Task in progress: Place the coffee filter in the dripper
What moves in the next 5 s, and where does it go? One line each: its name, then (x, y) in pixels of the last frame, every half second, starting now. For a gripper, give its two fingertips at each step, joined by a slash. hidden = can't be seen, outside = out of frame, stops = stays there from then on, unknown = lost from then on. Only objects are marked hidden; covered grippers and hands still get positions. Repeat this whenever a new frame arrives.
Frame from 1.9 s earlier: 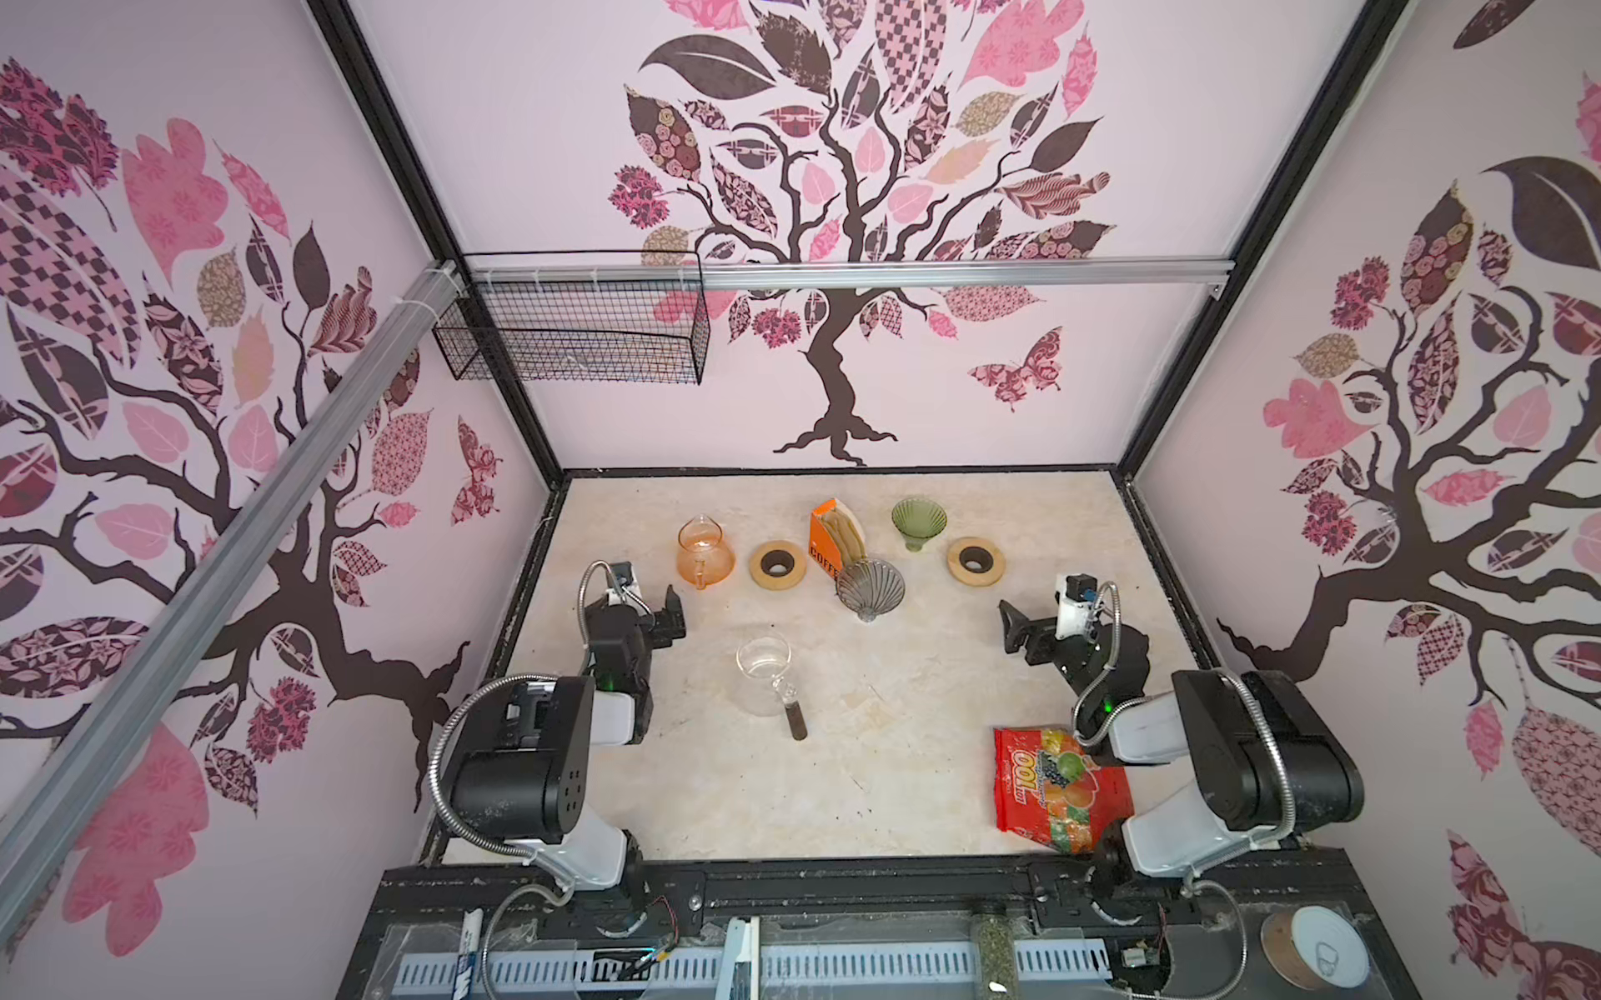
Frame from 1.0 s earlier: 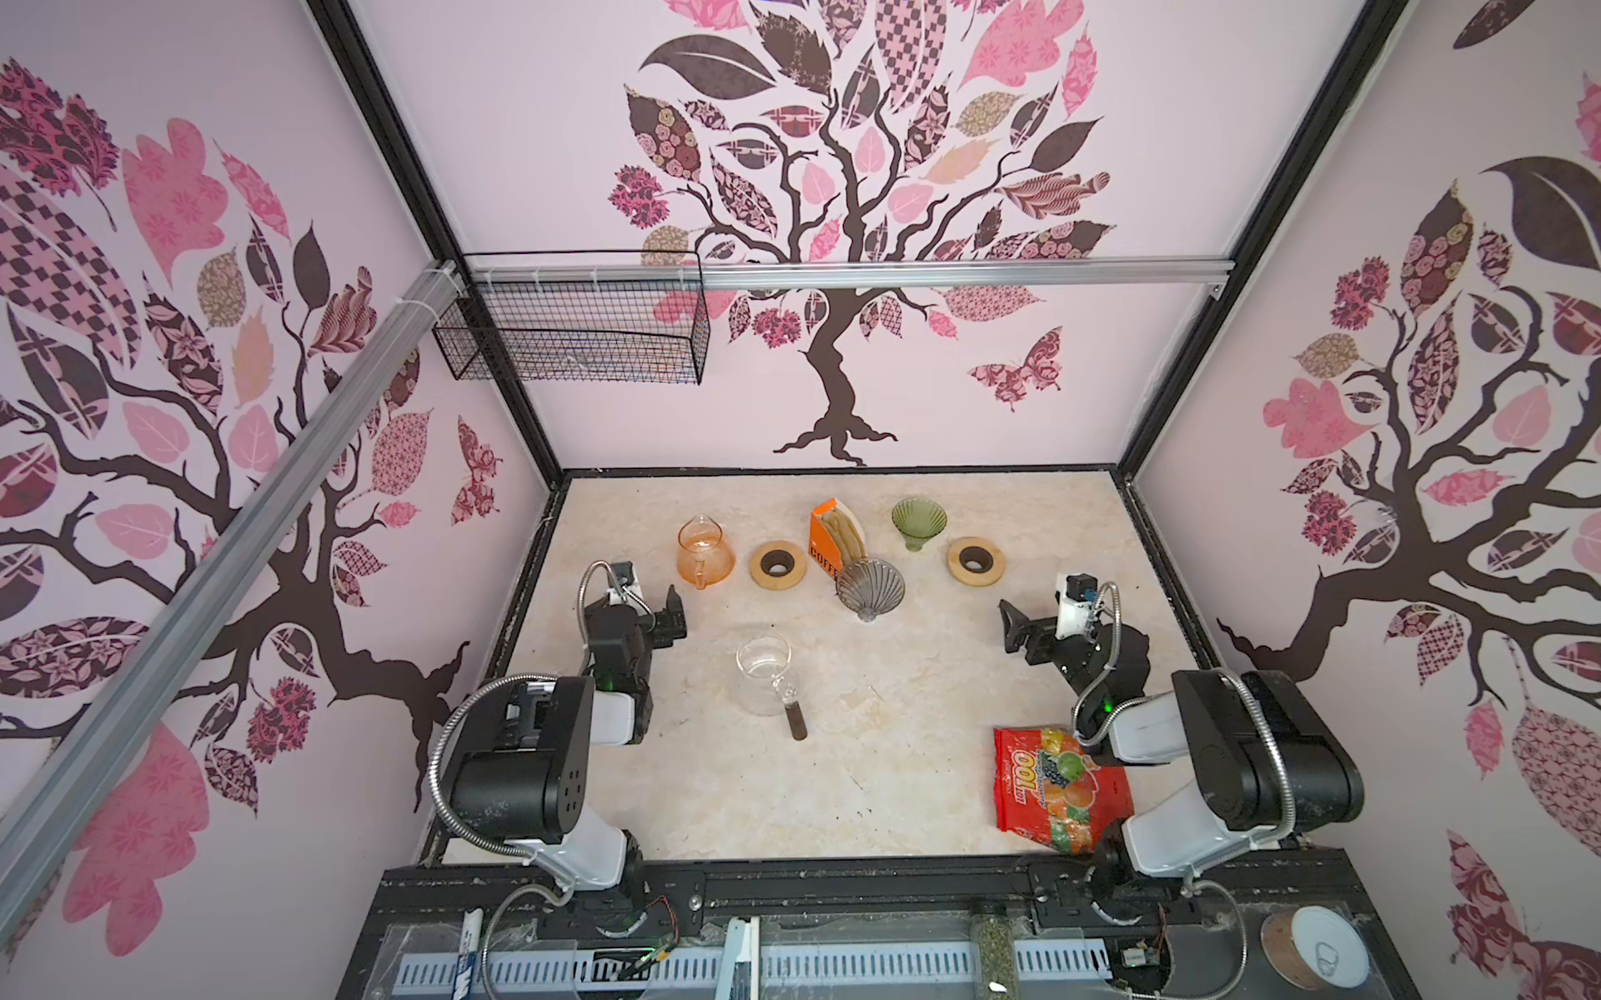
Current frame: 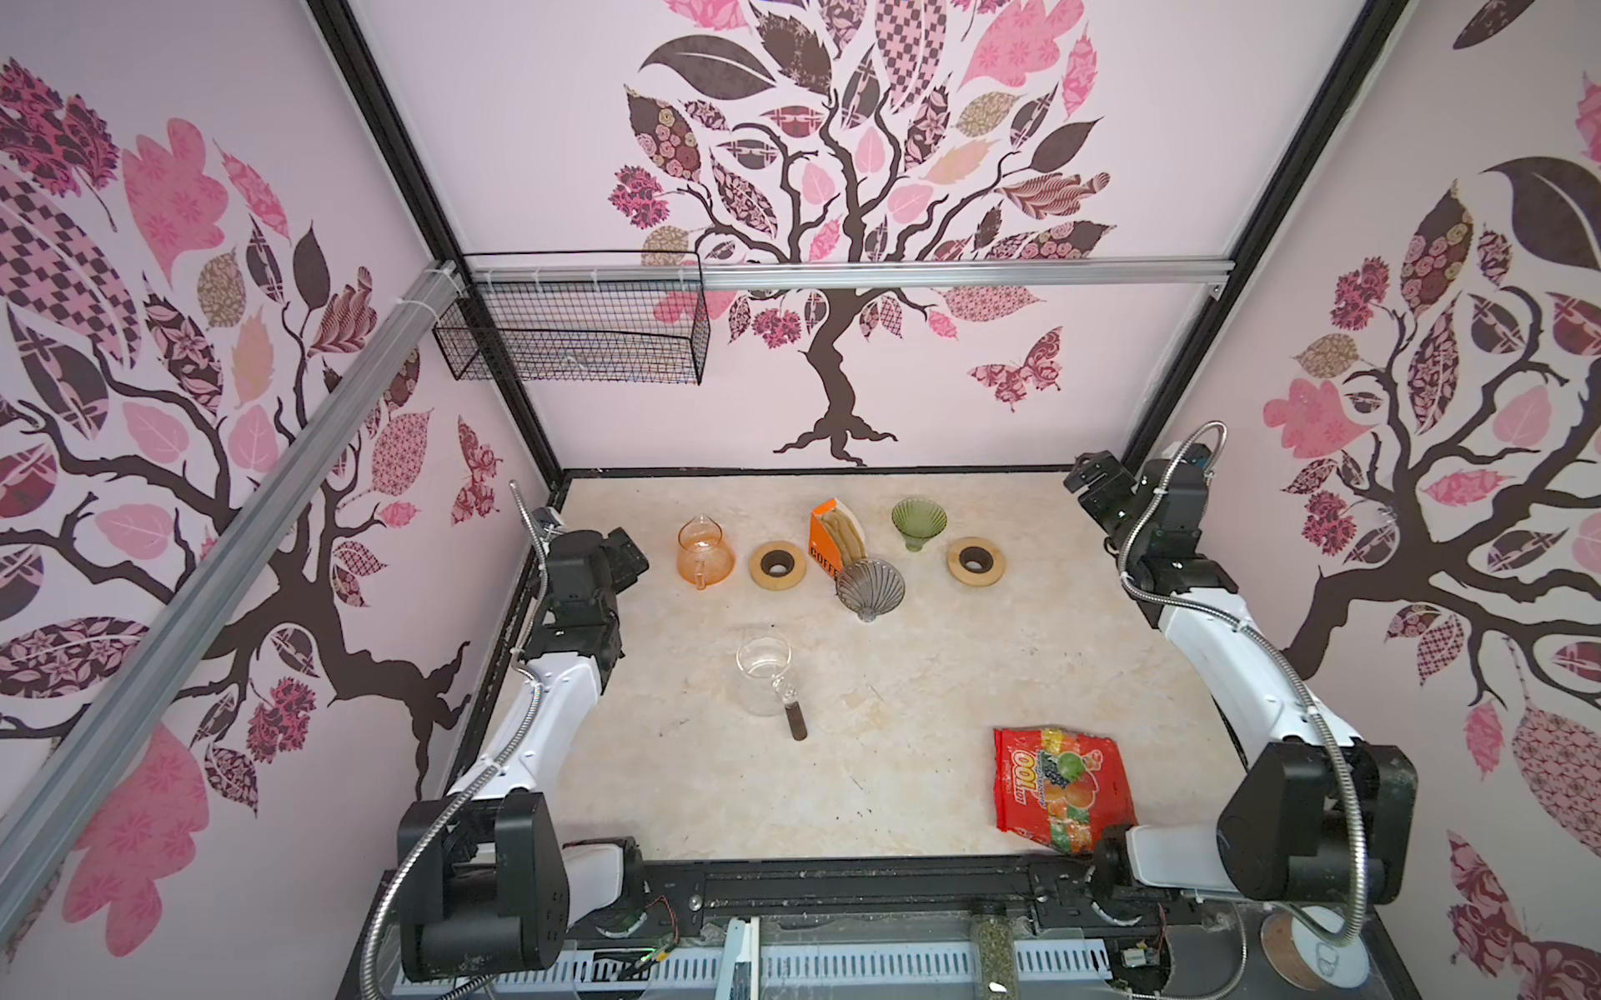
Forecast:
wooden ring holder: (976, 560) (976, 560) (976, 560) (976, 560) (976, 560) (975, 559) (971, 556) (971, 555) (973, 554) (980, 551) (991, 521)
left gripper: (620, 527)/(583, 537) (661, 552)/(667, 577) (693, 577)/(702, 612) (718, 601)/(706, 643) (743, 625)/(709, 675) (750, 638)/(708, 691) (748, 640)/(708, 694) (748, 640)/(710, 695) (746, 642)/(707, 697) (740, 649)/(695, 704) (735, 646)/(687, 699)
right gripper: (1083, 457)/(1066, 482) (1056, 474)/(1064, 511) (1032, 494)/(1050, 535) (1010, 517)/(1027, 556) (987, 541)/(1005, 577) (979, 550)/(996, 581) (984, 548)/(996, 572) (986, 551)/(993, 567) (990, 552)/(995, 565) (998, 551)/(1003, 563) (1010, 523)/(1013, 534)

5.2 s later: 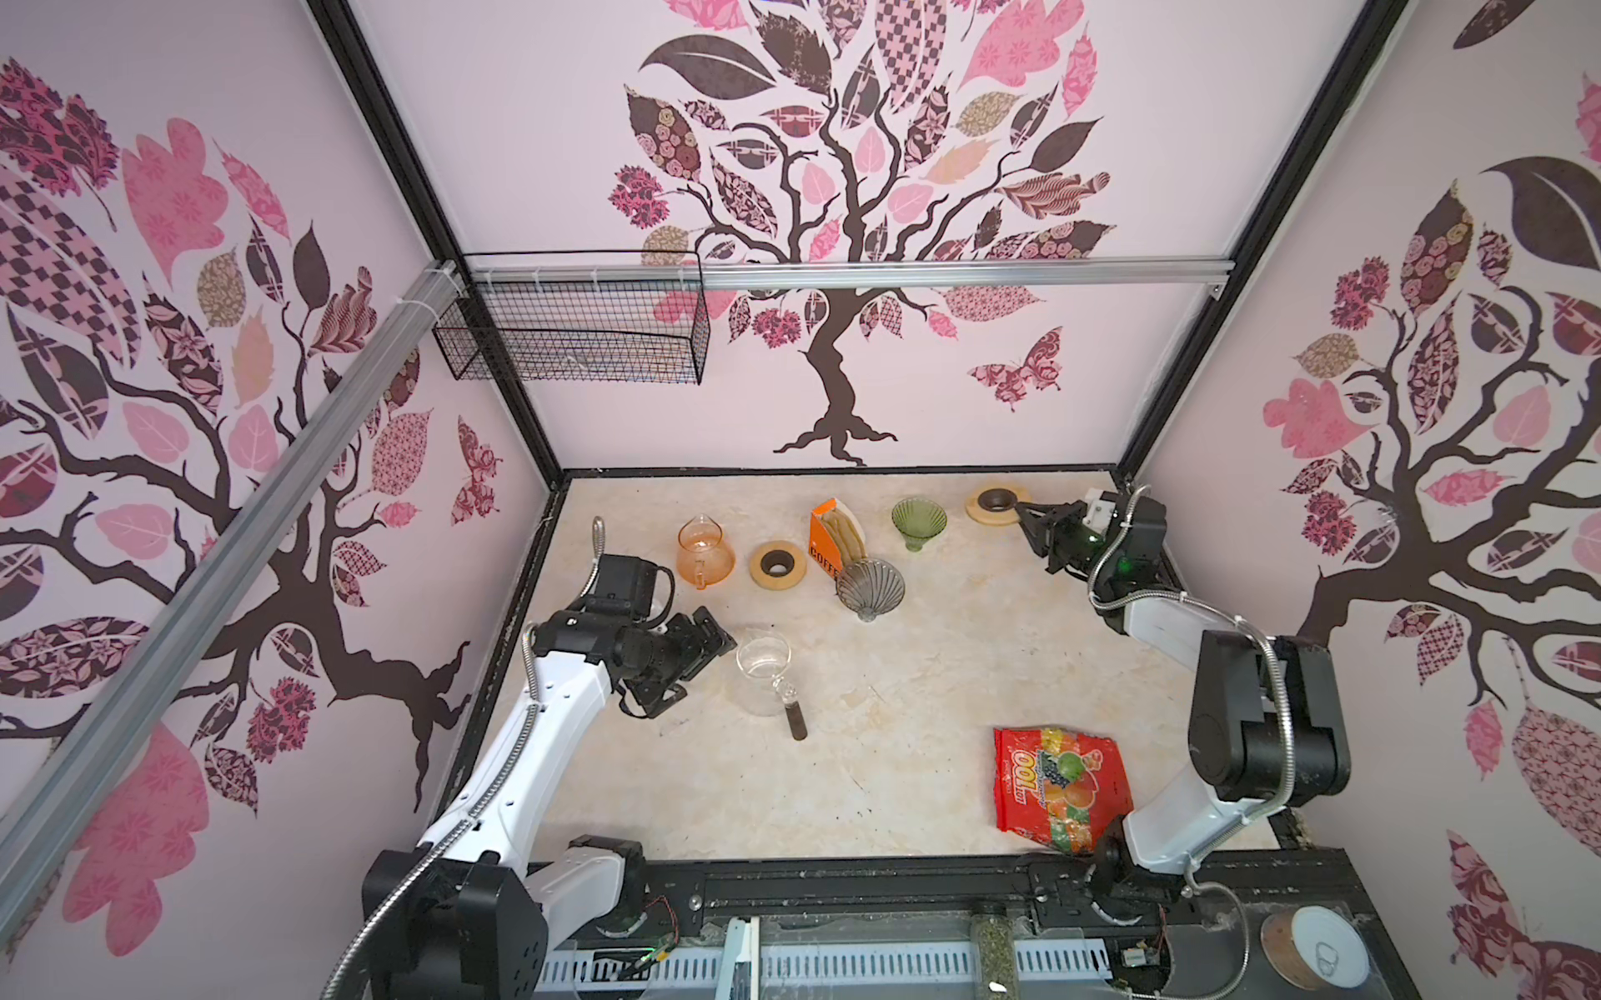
wooden ring holder: (996, 502) (901, 515) (813, 588) (788, 625) (767, 643) stops
left gripper: (733, 642)/(685, 692) (723, 632)/(668, 682) (712, 626)/(656, 676) (722, 624)/(670, 674) stops
right gripper: (1016, 505)/(1018, 515) (921, 510)/(928, 522) (833, 576)/(843, 585) (807, 609)/(817, 618) (784, 626)/(795, 636) stops

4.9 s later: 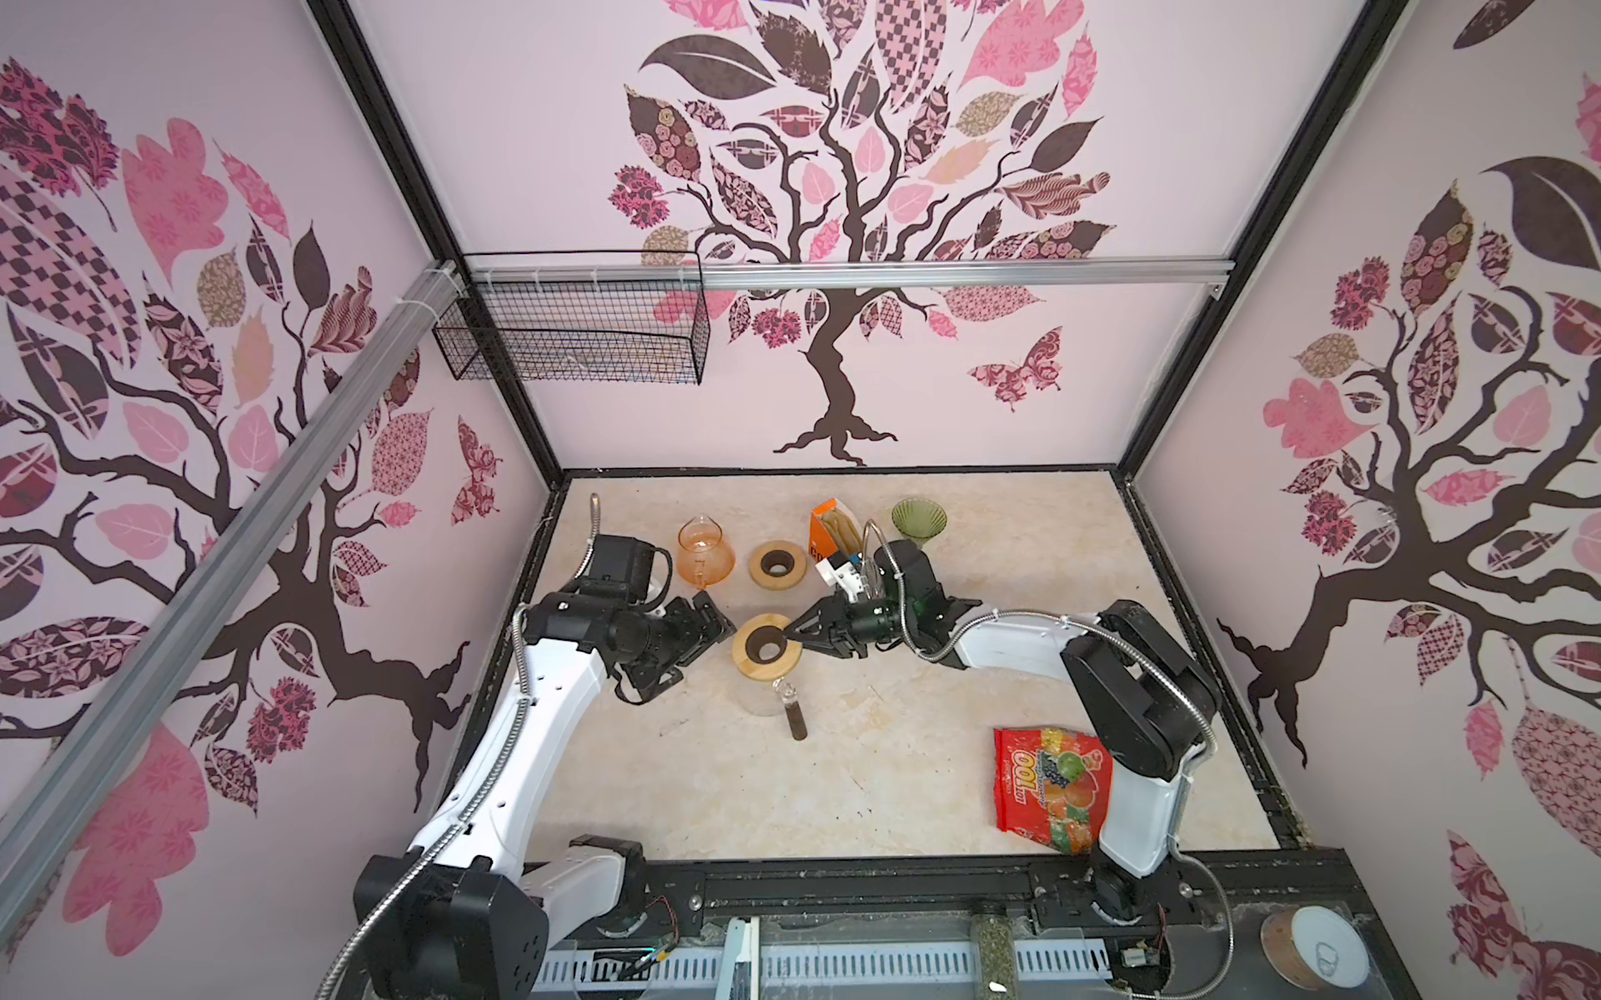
wooden ring holder: (765, 645) (767, 647) (765, 646) (760, 647) (760, 650) (763, 650) (763, 650) (766, 651) (779, 655) (791, 658) (800, 660)
left gripper: (733, 625)/(683, 675) (735, 627)/(683, 677) (735, 627)/(683, 677) (735, 627)/(685, 677) (735, 625)/(688, 672) (728, 610)/(691, 667) (735, 625)/(713, 688) (738, 628)/(727, 692) (752, 630)/(744, 700) (767, 630)/(759, 700) (776, 628)/(770, 698)
right gripper: (785, 630)/(796, 640) (785, 632)/(797, 642) (784, 631)/(796, 641) (780, 630)/(793, 642) (780, 632)/(800, 650) (803, 605)/(838, 620) (848, 593)/(879, 611) (858, 606)/(894, 626) (861, 612)/(898, 632) stops

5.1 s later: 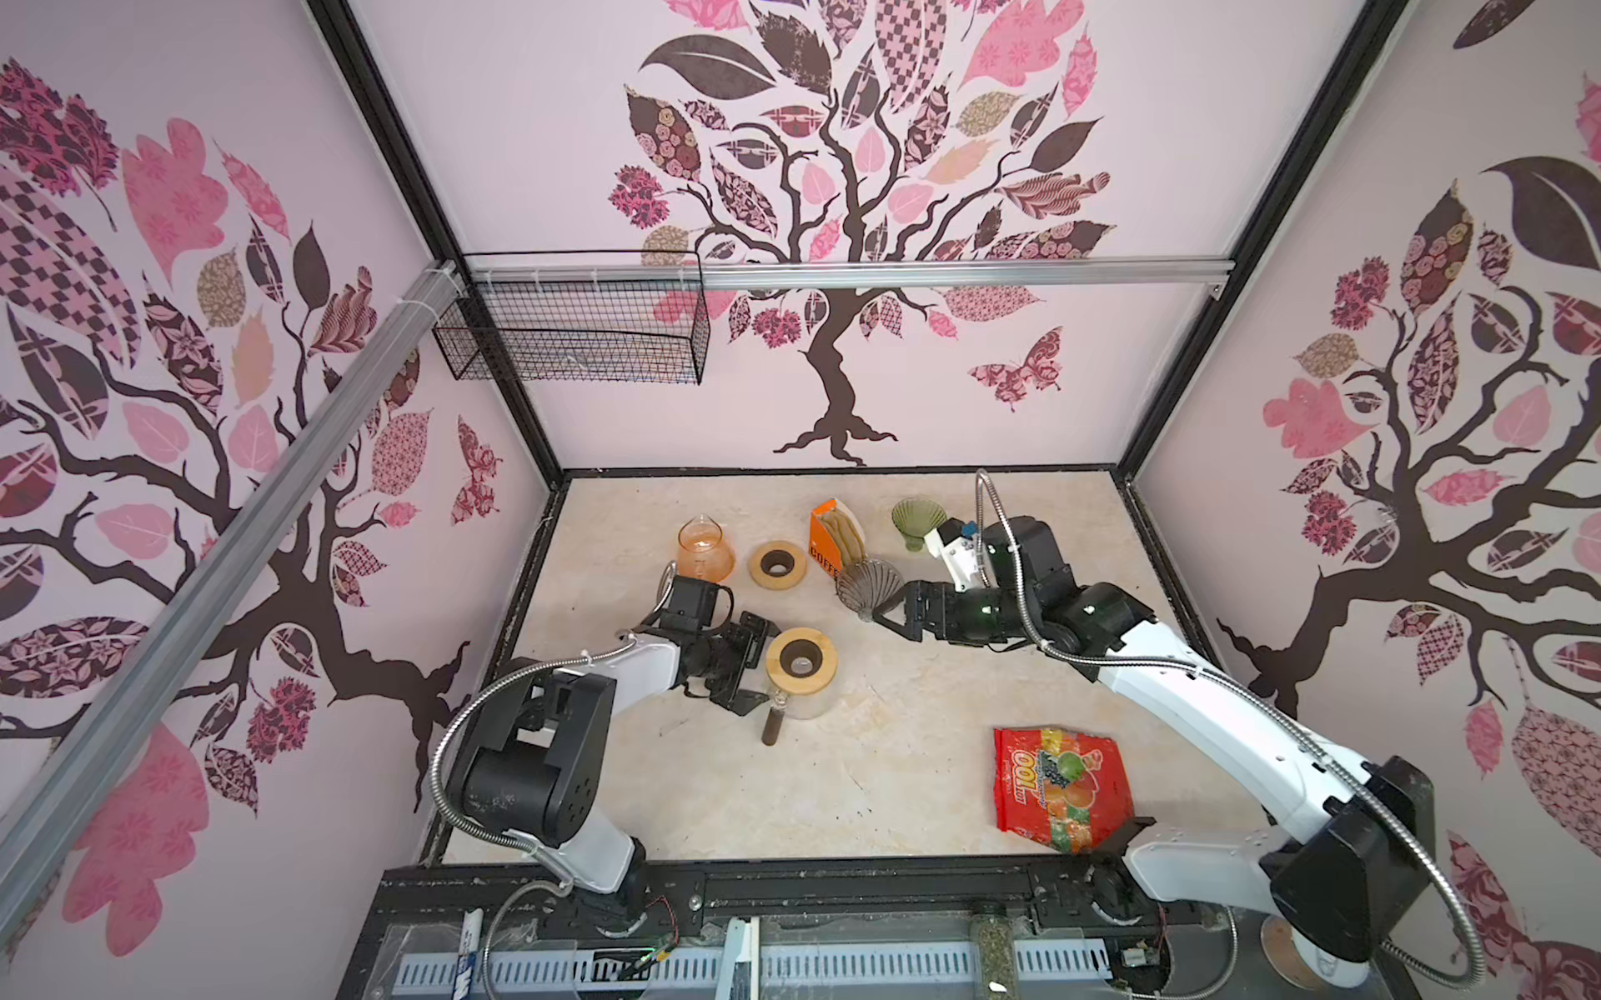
left gripper: (776, 627)/(771, 697) (746, 619)/(718, 676) (725, 616)/(681, 659) (739, 634)/(720, 665) (714, 615)/(700, 657) (716, 630)/(703, 668) (740, 642)/(723, 682) stops
right gripper: (873, 612)/(908, 635) (885, 607)/(915, 628) (897, 589)/(918, 606) (892, 555)/(907, 569) (886, 560)/(905, 569) (889, 573)/(912, 579) (891, 587)/(914, 596) (891, 594)/(908, 600) (889, 595)/(903, 600) stops

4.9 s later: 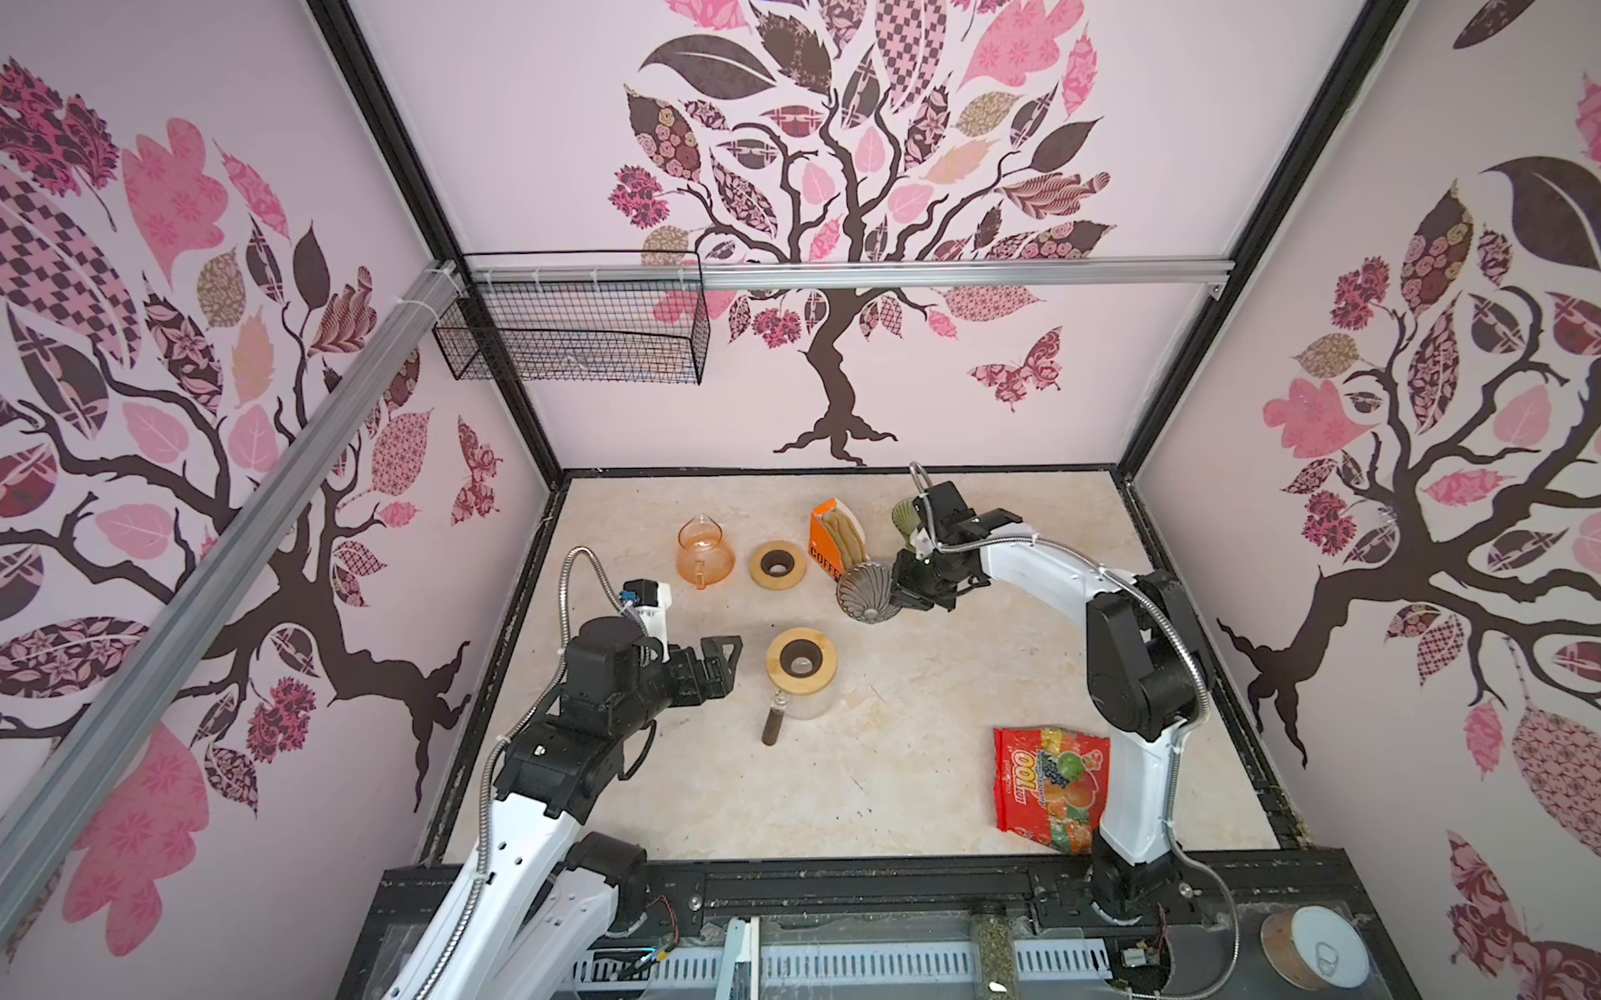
gray ribbed glass dripper: (868, 590) (863, 535) (848, 535) (811, 612) (803, 629) stops
left gripper: (740, 637)/(723, 680) (740, 637)/(723, 680) (740, 637)/(723, 680) (770, 652)/(742, 695) (782, 658)/(747, 704) (785, 660)/(748, 707) (785, 660)/(748, 707) (783, 658)/(748, 703) (778, 653)/(748, 694) (771, 637)/(748, 672) (772, 629)/(753, 653)
right gripper: (891, 595)/(901, 600) (883, 542)/(896, 547) (868, 545)/(881, 550) (833, 614)/(845, 617) (825, 629)/(838, 632) stops

